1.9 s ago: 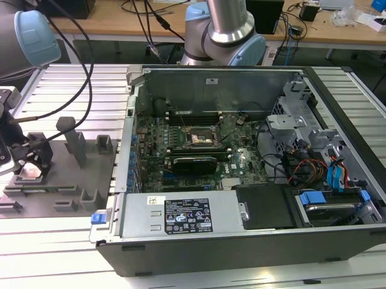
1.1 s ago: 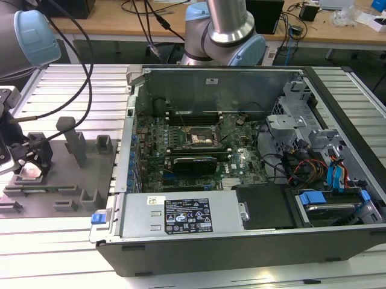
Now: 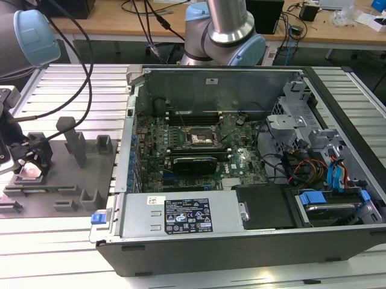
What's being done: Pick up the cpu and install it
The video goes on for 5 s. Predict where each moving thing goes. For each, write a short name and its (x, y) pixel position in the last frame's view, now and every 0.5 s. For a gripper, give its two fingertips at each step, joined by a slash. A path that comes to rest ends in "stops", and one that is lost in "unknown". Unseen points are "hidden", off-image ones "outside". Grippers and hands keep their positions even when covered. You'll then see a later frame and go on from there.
silver square CPU: (30, 172) (30, 172) (30, 172) (30, 172) (22, 162) (15, 153) (12, 149) (9, 145) (7, 141) hidden hidden
gripper: (50, 172)/(25, 173) (50, 172)/(25, 173) (50, 172)/(25, 173) (48, 173)/(28, 173) (46, 170)/(26, 171) (36, 155)/(14, 155) (34, 151)/(11, 152) (32, 148)/(9, 148) (29, 144)/(6, 144) (27, 140)/(4, 140) (24, 134)/outside

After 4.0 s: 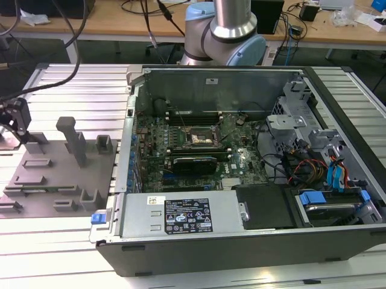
silver square CPU: (7, 141) hidden hidden hidden hidden hidden hidden hidden (0, 103) (6, 103) (15, 103)
gripper: (29, 144)/(6, 144) (27, 140)/(4, 140) (24, 134)/outside (20, 129)/outside (16, 122)/outside (12, 115)/outside (9, 109)/outside (8, 108)/outside (14, 108)/outside (25, 108)/outside (36, 108)/(10, 108)

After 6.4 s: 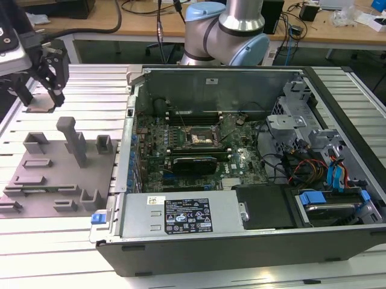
silver square CPU: (41, 103) (52, 103) (63, 103) (74, 103) (86, 103) (98, 103) (109, 102) (123, 102) (137, 102) (152, 102) (166, 102)
gripper: (63, 107)/(37, 108) (72, 107)/(47, 108) (82, 107)/(57, 107) (94, 107)/(69, 107) (102, 107)/(78, 107) (115, 106)/(90, 107) (126, 106)/(101, 107) (137, 106)/(113, 106) (147, 106)/(123, 106) (158, 106)/(134, 106) (171, 106)/(147, 106)

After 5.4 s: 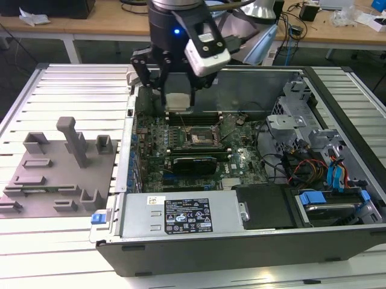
silver square CPU: (178, 102) (194, 102) (206, 102) (209, 102) (212, 103) (214, 105) (216, 107) (215, 108) (214, 110) (213, 112) (212, 114)
gripper: (186, 105)/(162, 106) (205, 105)/(181, 105) (217, 105)/(193, 105) (221, 105)/(198, 105) (223, 106)/(200, 106) (225, 108)/(203, 108) (226, 110)/(204, 110) (225, 111)/(203, 111) (224, 112)/(203, 112) (223, 114)/(202, 115) (222, 116)/(201, 116)

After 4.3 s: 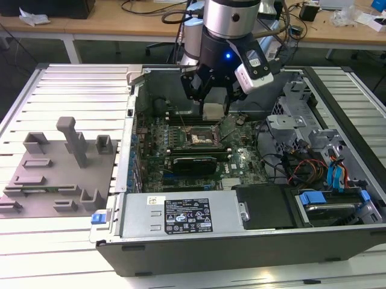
silver square CPU: (213, 111) (212, 113) (211, 116) (209, 118) (208, 119) (207, 120) stops
gripper: (223, 113)/(202, 113) (222, 115)/(202, 115) (221, 118)/(201, 118) (218, 121)/(198, 121) (217, 121)/(198, 121) (216, 121)/(197, 122) stops

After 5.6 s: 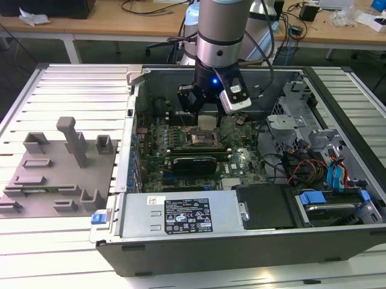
gripper: (216, 125)/(198, 124) (217, 126)/(198, 123) (217, 127)/(199, 123) (218, 128)/(200, 122) (218, 129)/(201, 122) (218, 130)/(202, 122) (218, 131)/(203, 122) (218, 132)/(204, 122) (217, 133)/(205, 122) stops

